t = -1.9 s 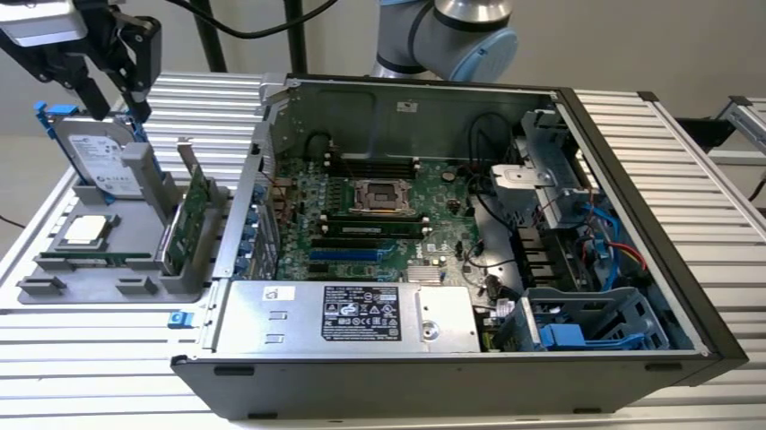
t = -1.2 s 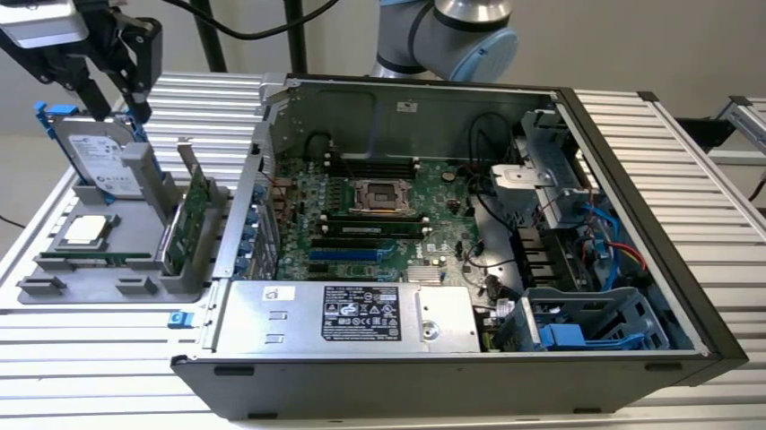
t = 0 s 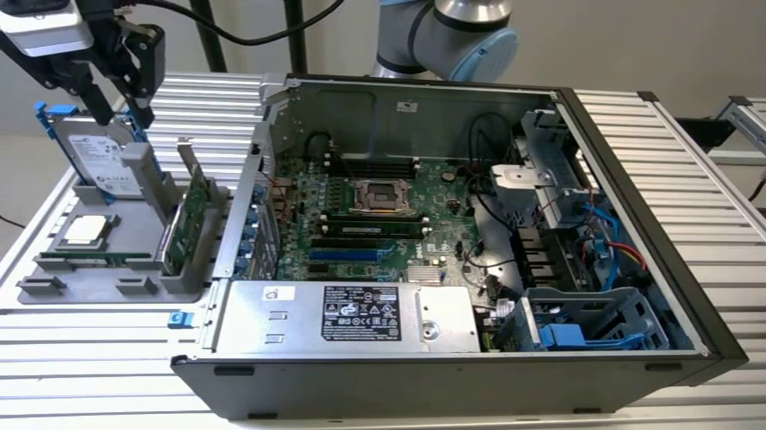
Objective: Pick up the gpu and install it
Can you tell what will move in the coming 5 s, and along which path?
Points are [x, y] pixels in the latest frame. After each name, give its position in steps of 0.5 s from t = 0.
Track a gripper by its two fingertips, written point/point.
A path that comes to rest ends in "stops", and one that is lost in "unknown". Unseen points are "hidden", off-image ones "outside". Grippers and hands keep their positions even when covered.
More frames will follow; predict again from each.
gripper: [163, 117]/[77, 112] [164, 119]/[78, 114] [166, 121]/[80, 116] [166, 123]/[81, 118] [167, 124]/[82, 119] [168, 125]/[83, 120] [168, 127]/[84, 122] [169, 128]/[84, 123] stops

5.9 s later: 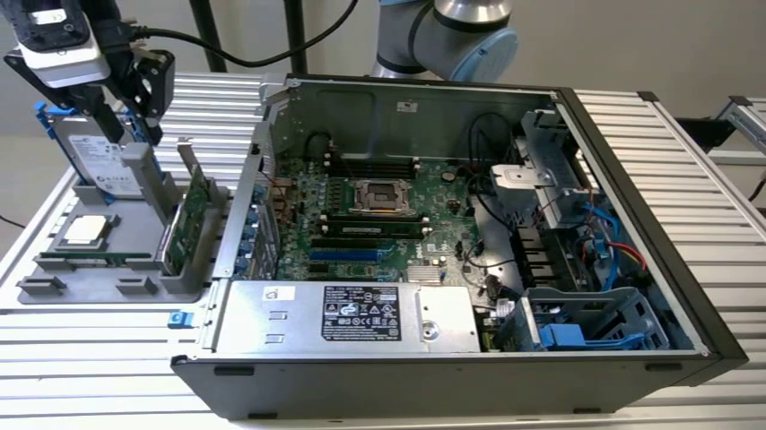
gripper: [171, 135]/[88, 130] [172, 136]/[89, 131] [172, 137]/[90, 133] [173, 138]/[91, 134] [173, 140]/[91, 135] [174, 140]/[92, 136] [174, 141]/[92, 136] [175, 143]/[93, 138] [177, 145]/[96, 140] stops

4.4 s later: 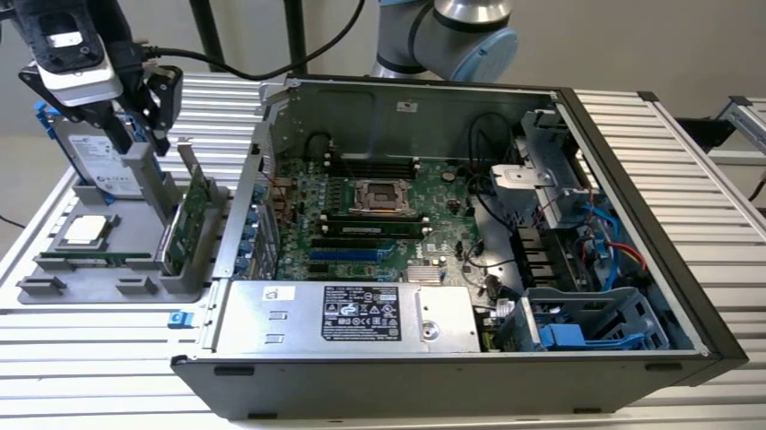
gripper: [179, 146]/[98, 141] [180, 147]/[99, 143] [181, 149]/[101, 144] [182, 150]/[102, 146] [183, 151]/[104, 147] [184, 153]/[105, 148] [185, 154]/[106, 149] stops

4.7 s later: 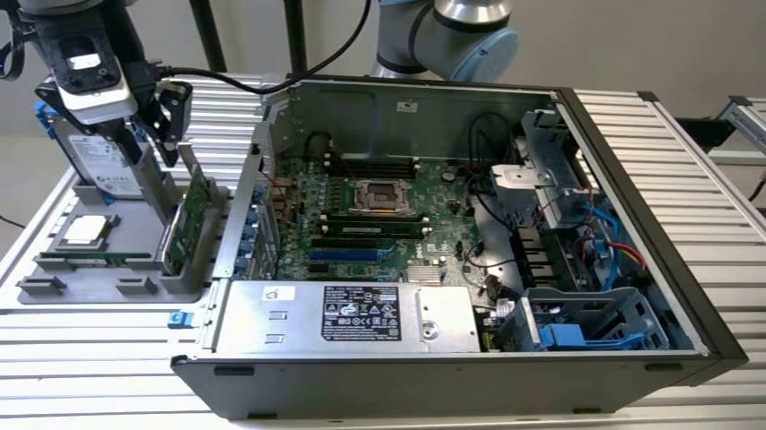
gripper: [187, 157]/[109, 153] [188, 158]/[109, 154] [188, 159]/[110, 155] [189, 160]/[111, 156] [189, 161]/[111, 157] [189, 162]/[112, 158] [190, 163]/[113, 159] [190, 165]/[113, 160] [191, 166]/[115, 162] stops

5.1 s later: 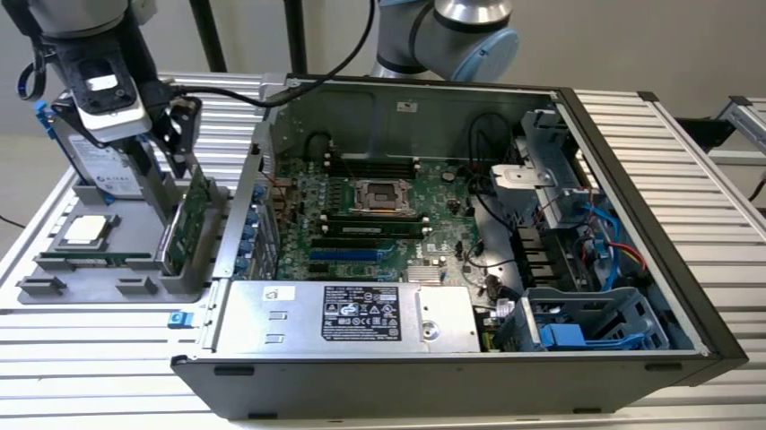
gripper: [196, 169]/[120, 165] [198, 170]/[122, 166] [199, 171]/[124, 167] [201, 173]/[125, 169] [202, 174]/[127, 170] [203, 175]/[128, 171] stops

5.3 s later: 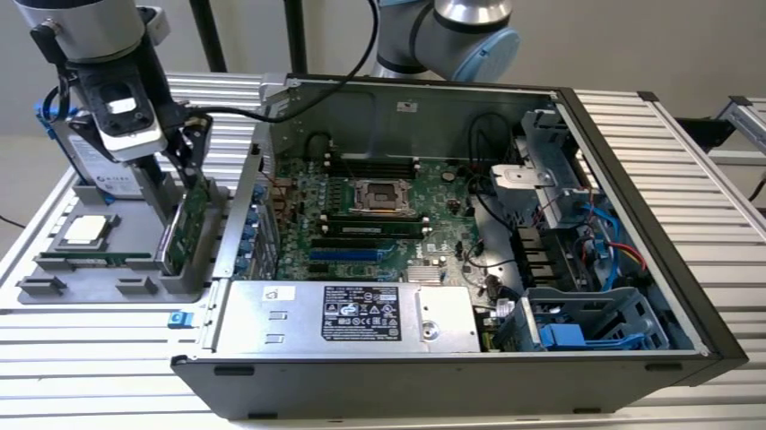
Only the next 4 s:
gripper: [206, 182]/[132, 178] [206, 184]/[133, 180] [207, 186]/[135, 182] [208, 188]/[136, 184] [208, 190]/[137, 186] [209, 191]/[137, 187] stops

